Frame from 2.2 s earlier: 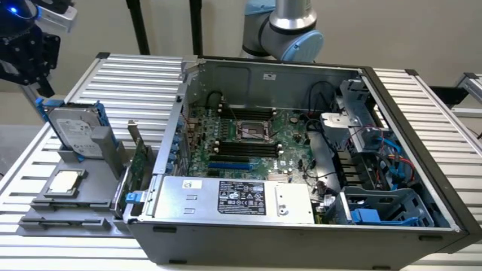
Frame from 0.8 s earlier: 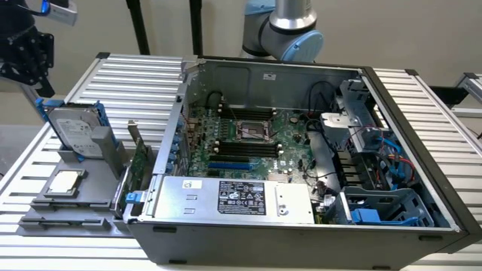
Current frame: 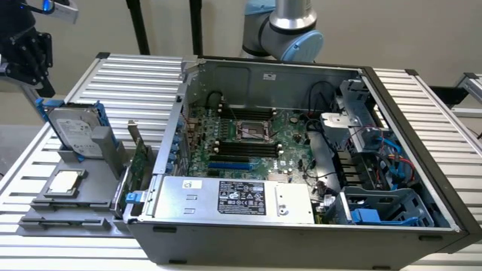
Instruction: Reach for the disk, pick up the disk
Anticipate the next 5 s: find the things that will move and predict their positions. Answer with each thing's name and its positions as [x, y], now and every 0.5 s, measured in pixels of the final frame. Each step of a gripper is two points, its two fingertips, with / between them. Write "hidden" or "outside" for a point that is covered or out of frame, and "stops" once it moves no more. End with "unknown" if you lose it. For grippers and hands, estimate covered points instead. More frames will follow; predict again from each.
black two-finger gripper: [46, 97]/[50, 94] [44, 100]/[52, 92] [43, 103]/[54, 92] [43, 106]/[56, 93] [45, 110]/[58, 96] [48, 114]/[61, 100] [50, 118]/[63, 104] [53, 121]/[64, 106] [54, 122]/[65, 108] stops

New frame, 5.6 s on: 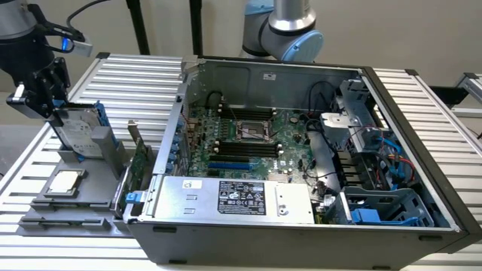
black two-finger gripper: [56, 126]/[66, 111] [57, 125]/[65, 114] [58, 125]/[63, 118] [58, 125]/[62, 119] [57, 126]/[62, 119] [57, 126]/[61, 120] [56, 126]/[61, 120] [56, 126]/[61, 120] [56, 126]/[60, 119] [53, 121]/[58, 114] [50, 116]/[55, 110]

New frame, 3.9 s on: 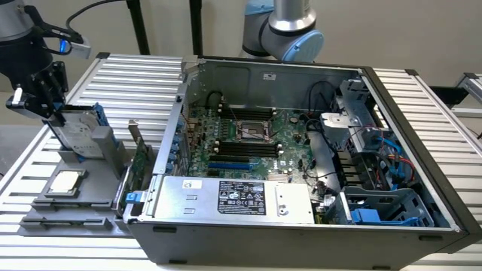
hard disk in blue caddy: [80, 132] [78, 128] [75, 124] [73, 119] [71, 115] [67, 108] [62, 99] [59, 90] [56, 80] [63, 72] [69, 63]
black two-finger gripper: [56, 126]/[61, 120] [54, 122]/[58, 115] [51, 117]/[56, 110] [48, 113]/[53, 106] [46, 108]/[50, 101] [40, 100]/[45, 93] [33, 90]/[38, 83] [28, 80]/[33, 73] [26, 69]/[30, 62] [32, 60]/[36, 53] [38, 50]/[43, 44]

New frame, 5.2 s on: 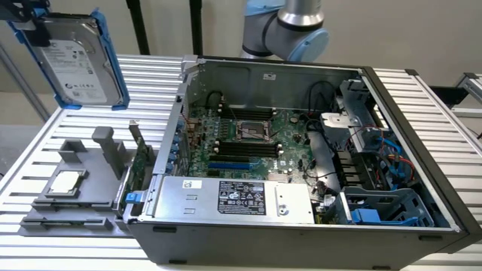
hard disk in blue caddy: [72, 60] [79, 55] [87, 50] [97, 50] [108, 54] [119, 58] [130, 62] [148, 65] [166, 68] [186, 70] [203, 72]
black two-finger gripper: [41, 47]/[45, 41] [49, 40]/[53, 35] [58, 34]/[62, 29] [69, 33]/[72, 28] [80, 38]/[83, 32] [90, 43]/[93, 37] [102, 47]/[105, 41] [121, 51]/[124, 45] [141, 54]/[143, 48] [160, 56]/[162, 50] [178, 59]/[180, 53]

